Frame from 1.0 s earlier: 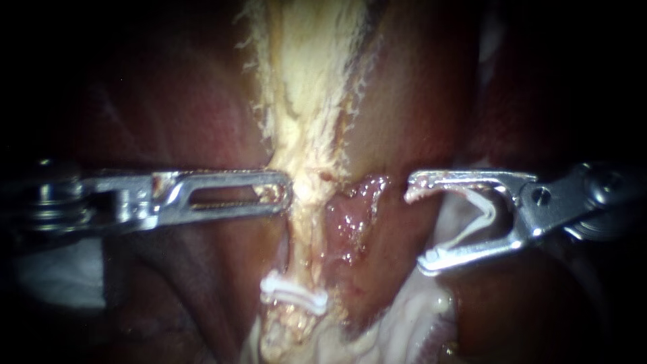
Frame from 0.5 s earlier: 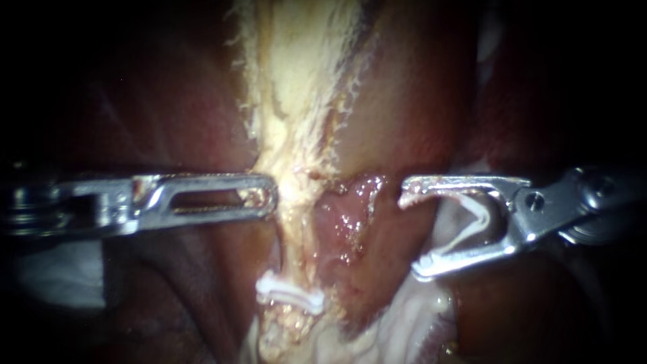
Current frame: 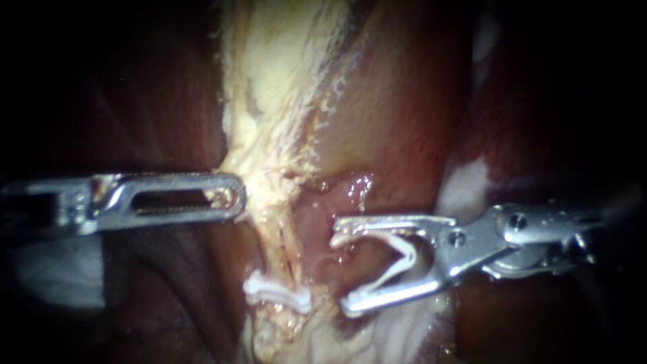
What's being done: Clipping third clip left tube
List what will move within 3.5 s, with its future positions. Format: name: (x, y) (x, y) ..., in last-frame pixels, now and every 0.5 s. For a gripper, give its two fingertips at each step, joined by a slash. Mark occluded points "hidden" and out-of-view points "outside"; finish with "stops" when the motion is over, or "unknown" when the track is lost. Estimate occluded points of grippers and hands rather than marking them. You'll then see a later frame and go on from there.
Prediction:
white surgical clip: (380, 264) (341, 267) (302, 270) (288, 275) (273, 288) (258, 298) (251, 286) (259, 260)
left gripper: (244, 192)/(244, 201) (240, 197)/(240, 206) (236, 201)/(236, 210) (237, 203)/(237, 212) (236, 202)/(236, 211) stops
right gripper: (335, 237)/(345, 307) (300, 243)/(307, 307) (266, 249)/(269, 307) (258, 252)/(256, 314) (247, 264)/(243, 329) (217, 281)/(231, 342) (206, 270)/(222, 328) (212, 245)/(226, 298)

